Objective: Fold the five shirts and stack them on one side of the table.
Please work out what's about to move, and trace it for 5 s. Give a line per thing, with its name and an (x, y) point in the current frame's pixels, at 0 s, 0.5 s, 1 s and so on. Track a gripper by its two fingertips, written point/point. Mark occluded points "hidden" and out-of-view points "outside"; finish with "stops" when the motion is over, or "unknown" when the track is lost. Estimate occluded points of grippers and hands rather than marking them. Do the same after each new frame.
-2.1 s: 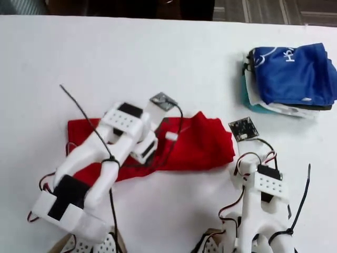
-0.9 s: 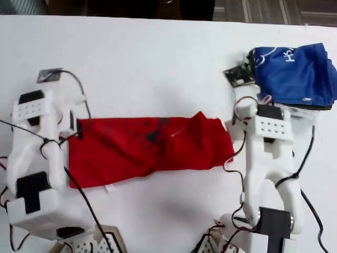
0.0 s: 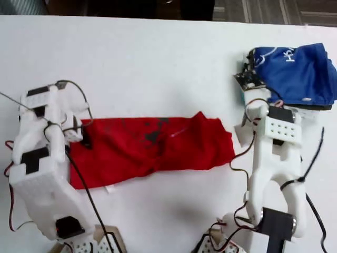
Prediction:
red shirt: (149, 148) (144, 149) (106, 147) (115, 146) (132, 145) (141, 143) (142, 141) (141, 142) (140, 143) (140, 144) (140, 145)
left gripper: (71, 151)/(90, 149) (72, 149)/(78, 148) (29, 144)/(34, 143) (69, 136)/(73, 136) (124, 128)/(129, 129) (152, 129)/(161, 134) (149, 129)/(162, 136) (125, 132)/(133, 135) (123, 146)/(128, 149) (138, 157)/(142, 160) (144, 164)/(148, 167)
right gripper: (243, 140)/(248, 139) (261, 145)/(266, 145) (247, 170)/(252, 169) stops

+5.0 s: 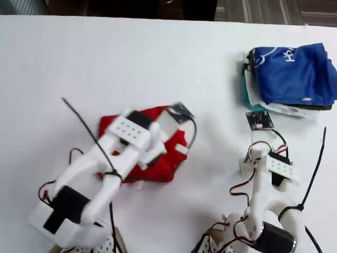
left gripper: (144, 164)/(148, 167) (154, 166)/(157, 170) (157, 135)/(161, 138) (167, 142)/(173, 150) (177, 149)/(184, 162) (178, 158)/(185, 170) (174, 169)/(179, 175) (173, 163)/(177, 168) (172, 155)/(176, 159) (171, 156)/(174, 161) (169, 157)/(173, 162)

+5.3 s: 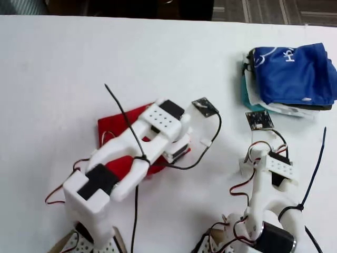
left gripper: (168, 158)/(172, 162) (170, 145)/(174, 149) (171, 144)/(175, 148) (174, 141)/(177, 145) (167, 134)/(171, 137) (159, 126)/(163, 129) (141, 121)/(146, 124) (124, 149)/(129, 151) (88, 156)/(93, 156) (73, 169)/(78, 169) (74, 170)/(79, 170)
right gripper: (247, 170)/(252, 169) (247, 170)/(252, 169) (247, 170)/(252, 169) (247, 170)/(252, 169) (247, 170)/(252, 169) (247, 170)/(252, 169) (247, 170)/(252, 169) (242, 162)/(246, 160) (209, 134)/(215, 131) (165, 133)/(183, 121) (168, 136)/(188, 125)

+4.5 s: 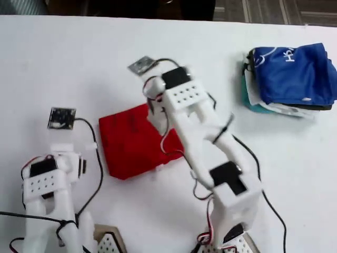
red shirt: (143, 139) (143, 139) (144, 138) (145, 138) (154, 130) (167, 120) (198, 105) (259, 80) (286, 70) (292, 70) (298, 71)
right gripper: (165, 133)/(183, 121) (168, 136)/(188, 125) (163, 137)/(183, 125) (158, 138)/(178, 125) (166, 131)/(181, 121) (177, 122)/(185, 116) (208, 108)/(213, 105) (270, 88)/(274, 85) (301, 79)/(305, 76) (311, 77)/(316, 74) (322, 75)/(326, 72)

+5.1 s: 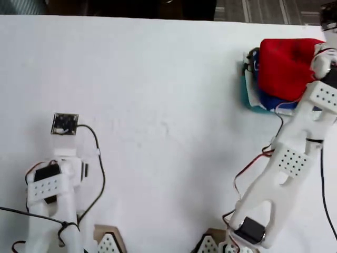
left gripper: (75, 171)/(81, 171) (75, 171)/(81, 171) (75, 171)/(81, 171) (75, 171)/(81, 171) (75, 171)/(81, 171) (75, 171)/(81, 171) (75, 171)/(81, 171) (68, 160)/(73, 161) (72, 158)/(77, 160) (76, 169)/(82, 170) (81, 182)/(86, 182)
right gripper: (317, 75)/(326, 71) (303, 79)/(319, 75) (304, 80)/(320, 76) (292, 82)/(304, 79) (280, 85)/(289, 82) (288, 76)/(295, 74) (290, 89)/(297, 88) (250, 154)/(256, 153) (235, 174)/(240, 173) (230, 181)/(235, 180) (225, 189)/(231, 188)

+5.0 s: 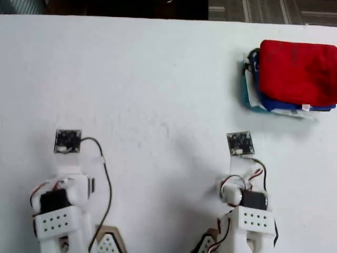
left gripper: (81, 182)/(86, 182) (97, 186)/(102, 187) (100, 187)/(105, 188) stops

